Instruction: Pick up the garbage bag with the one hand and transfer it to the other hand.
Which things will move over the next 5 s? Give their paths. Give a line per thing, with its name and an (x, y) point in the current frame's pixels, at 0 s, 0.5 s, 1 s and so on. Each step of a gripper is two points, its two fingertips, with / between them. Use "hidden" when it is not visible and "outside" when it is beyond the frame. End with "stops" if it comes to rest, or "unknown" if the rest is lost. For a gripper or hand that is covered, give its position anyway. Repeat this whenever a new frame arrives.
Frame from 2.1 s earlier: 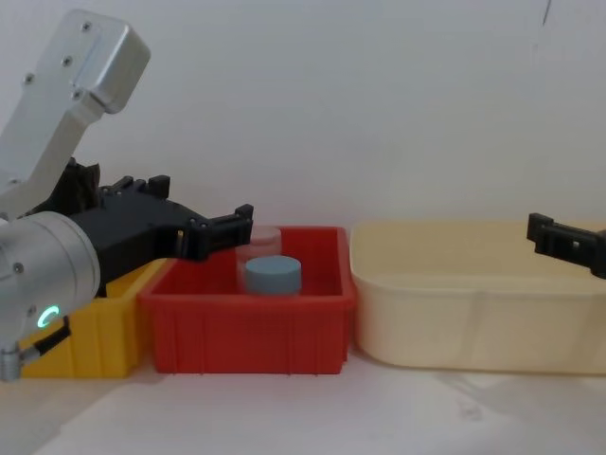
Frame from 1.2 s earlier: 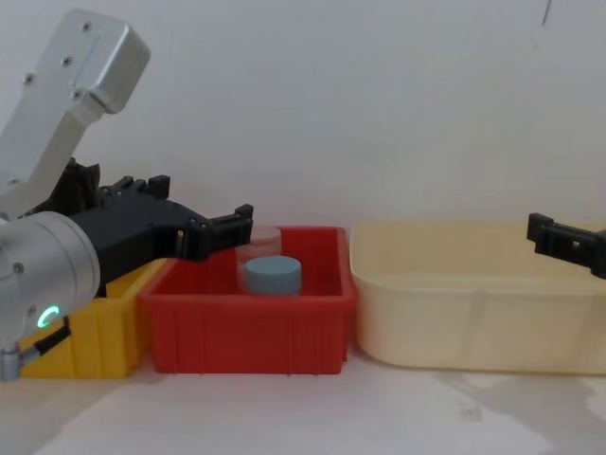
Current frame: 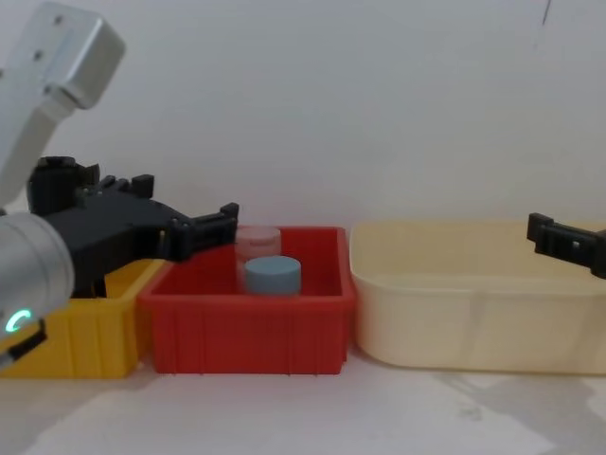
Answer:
black garbage bag roll: (68, 251) (68, 251) (68, 251) (68, 251) (68, 251) (68, 251) (68, 251) (69, 251) (75, 235) (83, 210) (96, 144)
robot's left gripper: (158, 182)/(238, 214) (72, 193)/(157, 220) (5, 213)/(91, 235) (8, 204)/(88, 226) outside/(74, 219) (14, 193)/(87, 217) (36, 200)/(106, 217) (52, 206)/(102, 217) (61, 209)/(94, 215) (71, 189)/(102, 195) (85, 90)/(116, 96)
robot's right gripper: (532, 222)/outside (532, 222)/outside (532, 222)/outside (532, 222)/outside (532, 222)/outside (532, 222)/outside (532, 222)/outside (532, 222)/outside (532, 222)/outside (521, 210)/(604, 195) (468, 155)/(544, 134)

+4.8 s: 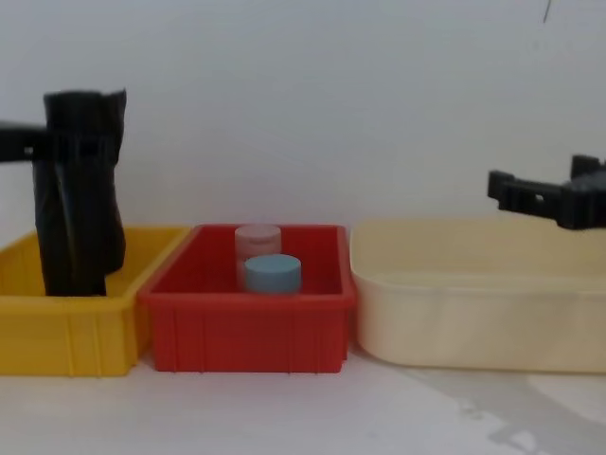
black garbage bag roll: (90, 180) (112, 103) (166, 82) (229, 83) (288, 93) (328, 104) (348, 112) (346, 115) (349, 112) (365, 97) (393, 84)
robot's left gripper: (83, 132)/(113, 138) (99, 52)/(129, 57) (159, 30)/(185, 34) (224, 31)/(247, 32) (293, 45)/(313, 46) (336, 57)/(353, 57) (358, 60)/(372, 58) (365, 60)/(377, 58) (368, 60)/(382, 57) (348, 65)/(374, 60) (286, 53)/(316, 42)
robot's right gripper: (492, 180)/(571, 161) (433, 130)/(503, 105) (377, 138)/(434, 106) (357, 174)/(405, 136) (331, 171)/(376, 140) (298, 152)/(346, 134) (273, 164)/(322, 150) (270, 170)/(304, 162) (274, 169)/(298, 164) (291, 143)/(316, 139) (326, 126)/(350, 123)

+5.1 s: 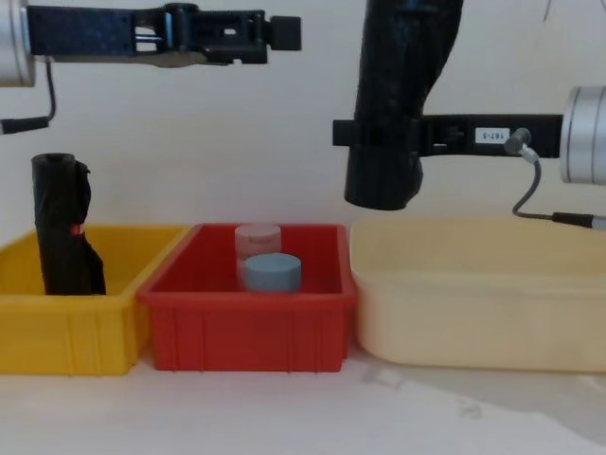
black garbage bag roll: (401, 84) (424, 90) (454, 106) (460, 191) (465, 242) (467, 242) stops
robot's left gripper: (273, 47)/(303, 34) (216, 25)/outside (165, 56)/(206, 33) (118, 100)/(168, 85) (102, 115)/(155, 101) (97, 119)/(150, 106) stops
robot's right gripper: (333, 127)/(357, 124) (366, 131)/(391, 127) (401, 144)/(427, 140) (427, 147)/(475, 137) (434, 114)/(496, 91) (405, 97)/(465, 68) (338, 123)/(393, 98) (234, 170)/(288, 149) (154, 210)/(211, 194) (152, 203)/(209, 190) (179, 240)/(230, 220)

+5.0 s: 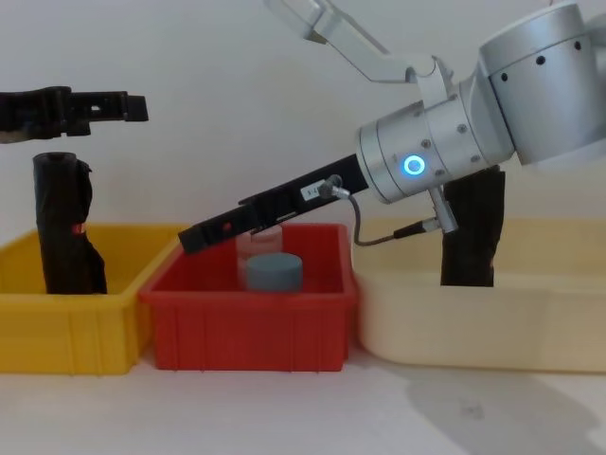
black garbage bag roll: (470, 243) (470, 243) (470, 243) (470, 243) (470, 243) (470, 243) (470, 243) (471, 243) (487, 247) (508, 264) (530, 280)
blue-lidded toothpick jar: (273, 300) (273, 300) (273, 300) (273, 300) (277, 298) (282, 297) (281, 260) (319, 188) (393, 204) (406, 227) (419, 250)
robot's right gripper: (179, 240)/(230, 220) (212, 244)/(260, 223) (233, 260)/(278, 237) (232, 266)/(278, 243) (245, 280)/(287, 258) (258, 284)/(286, 269) (256, 240)/(286, 228) (296, 166)/(325, 158) (372, 188)/(401, 178) (402, 184)/(433, 172) (403, 179)/(449, 161)

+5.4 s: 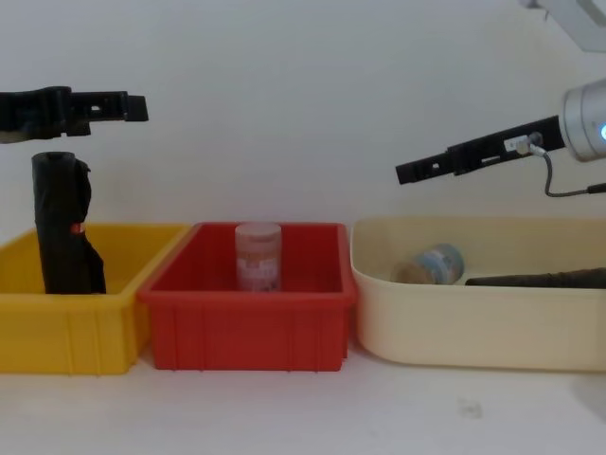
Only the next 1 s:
robot's right gripper: (397, 171)/(444, 154) (371, 169)/(427, 153) (354, 175)/(417, 161)

